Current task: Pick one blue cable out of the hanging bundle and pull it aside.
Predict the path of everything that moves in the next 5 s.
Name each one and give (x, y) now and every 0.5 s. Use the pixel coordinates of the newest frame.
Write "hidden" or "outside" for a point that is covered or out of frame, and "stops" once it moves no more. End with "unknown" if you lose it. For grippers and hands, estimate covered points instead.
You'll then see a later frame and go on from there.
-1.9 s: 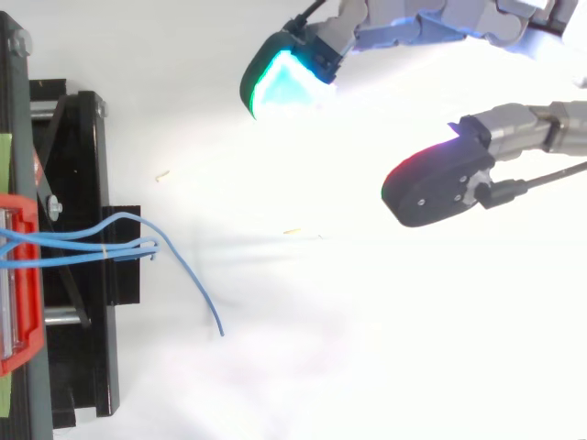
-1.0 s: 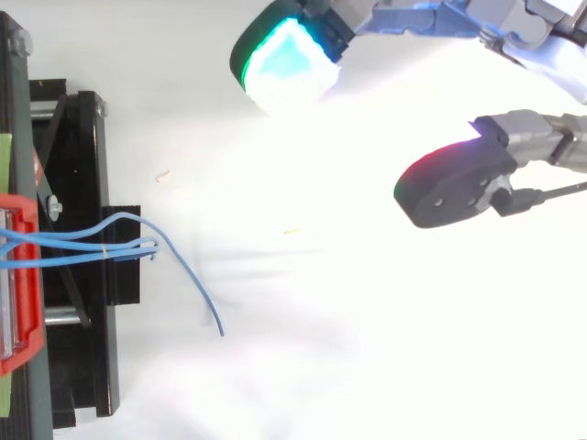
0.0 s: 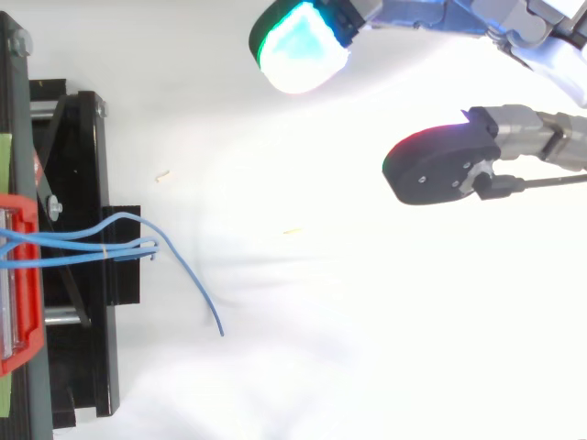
robot's hand: (363, 98) (327, 122) (287, 132) (178, 188) (160, 199) (154, 225) (105, 229) (114, 233) (111, 254) stops

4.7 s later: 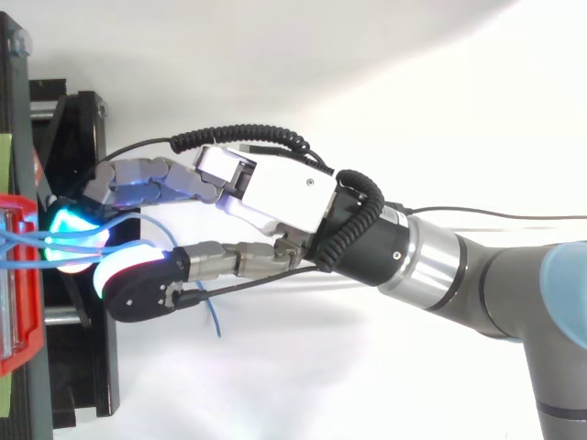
long blue cable: (132, 225) (136, 231) (140, 238) (146, 241) (151, 244) (157, 235) (162, 205) (160, 183) (158, 174) stops
blue cable pair with yellow tie: (83, 254) (86, 255) (89, 255) (96, 258) (105, 258) (117, 248) (133, 218) (138, 192) (136, 183) stops
robot's hand: (111, 257) (120, 258) (137, 276) (139, 282) (147, 283) (155, 272) (168, 246) (162, 209) (163, 207) (160, 207) (165, 215)

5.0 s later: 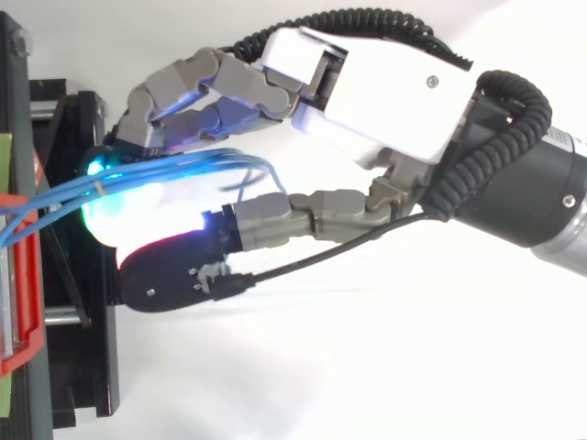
long blue cable: (158, 171) (157, 171) (157, 171) (156, 171) (156, 171) (156, 170) (155, 170) (156, 173) (155, 183) stops
blue cable pair with yellow tie: (135, 181) (136, 187) (138, 192) (139, 198) (134, 192) (136, 215) (138, 205) (137, 201) (135, 215) stops
robot's hand: (165, 215) (172, 210) (175, 214) (174, 213) (178, 216) (182, 221) (180, 219) (181, 222) (188, 232) (199, 238) (194, 234)

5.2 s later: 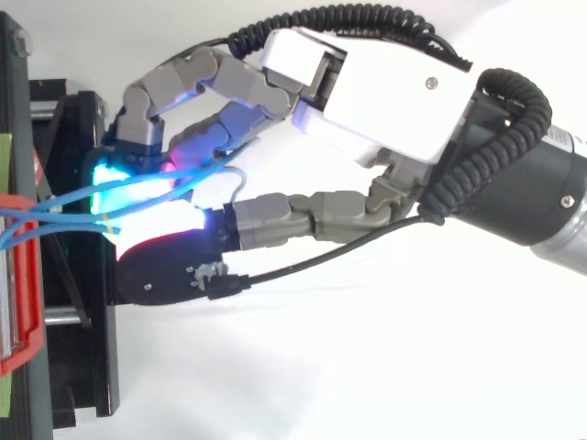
long blue cable: (156, 180) (165, 180) (164, 181) (162, 182) (158, 181) (160, 177) (161, 184) (159, 190) (160, 204) (163, 219) (162, 236)
blue cable pair with yellow tie: (134, 217) (131, 228) (128, 226) (127, 225) (127, 241) (119, 235) (103, 240) (98, 241) (94, 241) stops
robot's hand: (187, 230) (193, 233) (190, 232) (189, 229) (190, 231) (188, 226) (220, 224) (236, 212) (230, 214) (224, 219) (225, 260)

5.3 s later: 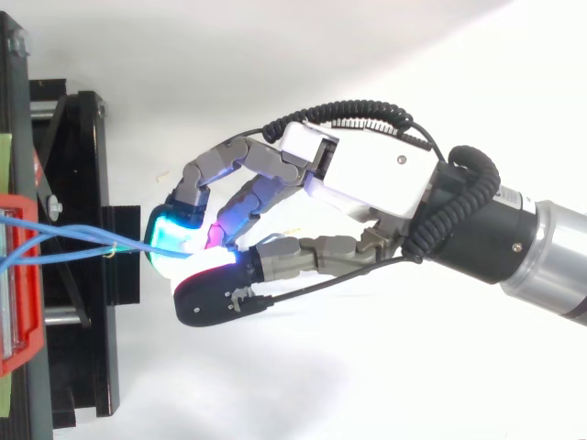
robot's hand: (228, 275) (227, 283) (253, 282) (250, 283) (251, 286) (261, 276) (276, 278) (271, 289) (265, 291) (262, 288) (267, 290)

